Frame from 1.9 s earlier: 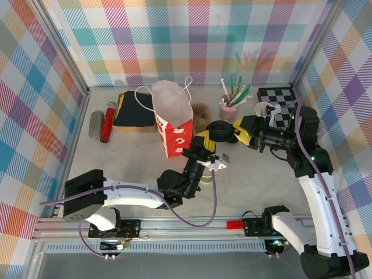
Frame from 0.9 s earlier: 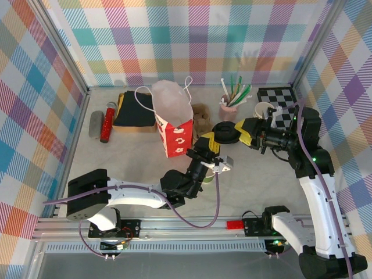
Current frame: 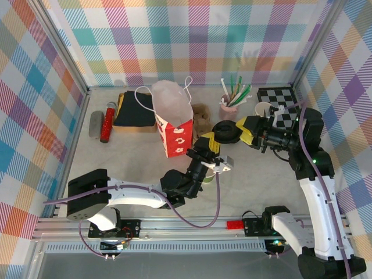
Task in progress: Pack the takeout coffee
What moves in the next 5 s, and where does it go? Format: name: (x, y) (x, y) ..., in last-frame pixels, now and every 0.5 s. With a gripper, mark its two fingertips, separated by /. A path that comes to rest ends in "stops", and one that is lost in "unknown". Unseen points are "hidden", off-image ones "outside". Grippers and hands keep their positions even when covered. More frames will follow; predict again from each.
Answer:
black plastic cup lid: (226, 131) (226, 131) (226, 130) (227, 128) (235, 121) (223, 148) (216, 160) (212, 163) (211, 164) (210, 166) (209, 167)
robot's left gripper: (213, 133)/(215, 135) (213, 133)/(215, 134) (212, 132)/(216, 134) (207, 128)/(219, 137) (179, 126)/(196, 139) (175, 158)/(188, 167) (174, 168)/(182, 168) (173, 169)/(180, 168) (173, 168)/(180, 167) (171, 169)/(178, 168) (169, 169)/(177, 169)
robot's right gripper: (237, 123)/(237, 130) (240, 124)/(240, 128) (240, 126)/(240, 127) (241, 124)/(241, 124) (248, 118)/(248, 119) (238, 142)/(238, 143) (226, 155)/(226, 156) (221, 158)/(222, 159) (221, 158)/(221, 159) (219, 161)/(220, 163) (220, 163)/(222, 166)

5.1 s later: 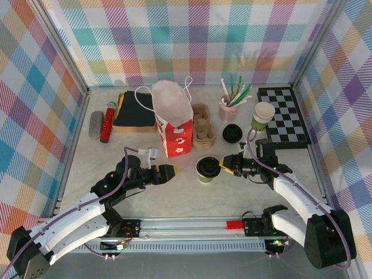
robot's left gripper: (169, 169)/(176, 169) (169, 169)/(176, 168) (168, 169)/(175, 168) (169, 169)/(177, 168) (178, 170)/(187, 170) (189, 167)/(197, 167) (194, 166)/(202, 166) stops

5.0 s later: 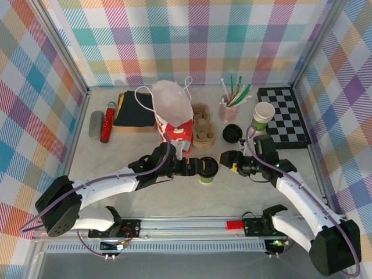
robot's left gripper: (195, 165)/(205, 165) (191, 160)/(201, 160) (192, 158)/(202, 158) (193, 159)/(202, 159) (194, 159)/(202, 159) (194, 160)/(202, 160) (194, 160)/(203, 160) (194, 160)/(203, 160) (195, 160)/(203, 161) (191, 161)/(203, 162) (187, 157)/(201, 157)
robot's right gripper: (218, 161)/(227, 166) (217, 162)/(226, 167) (214, 164)/(223, 169) (214, 164)/(223, 169) (214, 165)/(223, 169) (214, 166)/(222, 169) (215, 166)/(221, 169) (214, 166)/(220, 169) (213, 166)/(219, 169) (213, 165)/(221, 168) (215, 166)/(224, 170)

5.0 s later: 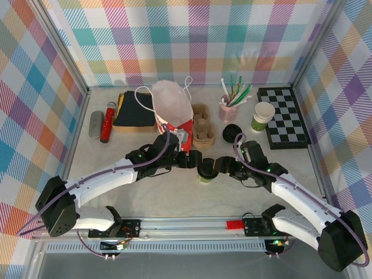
robot's left gripper: (187, 157)/(201, 157) (183, 162)/(198, 163) (184, 171)/(199, 170) (188, 172)/(202, 170) (189, 172)/(203, 169) (189, 171)/(202, 169) (191, 171)/(203, 169) stops
robot's right gripper: (215, 166)/(224, 170) (213, 161)/(226, 165) (213, 149)/(226, 152) (211, 155)/(223, 158) (211, 156)/(221, 159) (212, 157)/(220, 159) (211, 158)/(218, 161) stops

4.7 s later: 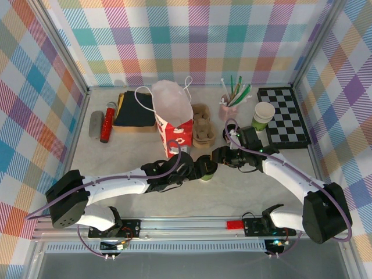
black plastic cup lid: (206, 164) (206, 164) (206, 164) (206, 164) (206, 164) (208, 164) (213, 163) (221, 161) (227, 159) (231, 158) (234, 159)
green paper cup: (206, 169) (206, 168) (206, 168) (206, 168) (206, 168) (208, 167) (213, 166) (220, 165) (227, 163) (230, 163) (233, 163)
robot's left gripper: (191, 170)/(203, 167) (192, 171)/(203, 167) (193, 171)/(203, 168) (194, 172)/(203, 169) (195, 172)/(203, 169) (197, 171)/(206, 168) (200, 168)/(210, 166) (207, 164)/(216, 162) (214, 161)/(224, 159) (211, 159)/(225, 157) (201, 149)/(217, 147)
robot's right gripper: (211, 159)/(218, 161) (211, 159)/(217, 161) (211, 159)/(216, 161) (211, 159)/(217, 162) (212, 160)/(217, 162) (213, 158)/(219, 162) (216, 158)/(226, 163) (230, 159)/(246, 166) (236, 161)/(254, 167) (241, 152)/(259, 157) (236, 141)/(255, 139)

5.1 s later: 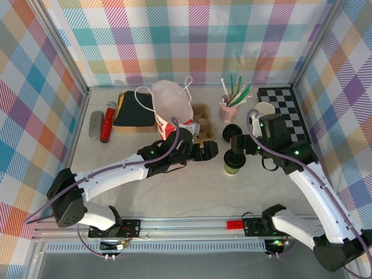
red paper bag with handles: (173, 120) (173, 120) (172, 119) (164, 119) (159, 120) stops
robot's left gripper: (200, 148)/(216, 147) (157, 159)/(171, 154) (140, 166)/(154, 159) (137, 160)/(151, 152) (135, 152)/(148, 144) (133, 153)/(147, 146) (133, 154)/(146, 147) (132, 154)/(146, 147) (131, 154)/(145, 146) stops
robot's right gripper: (234, 141)/(252, 140) (211, 148)/(222, 138) (200, 149)/(206, 136) (196, 146)/(201, 134) (188, 144)/(192, 132) (194, 141)/(198, 131) (195, 142)/(198, 135) (197, 139)/(197, 137) (198, 134)/(198, 134) (200, 124)/(200, 124) (198, 126)/(198, 126)

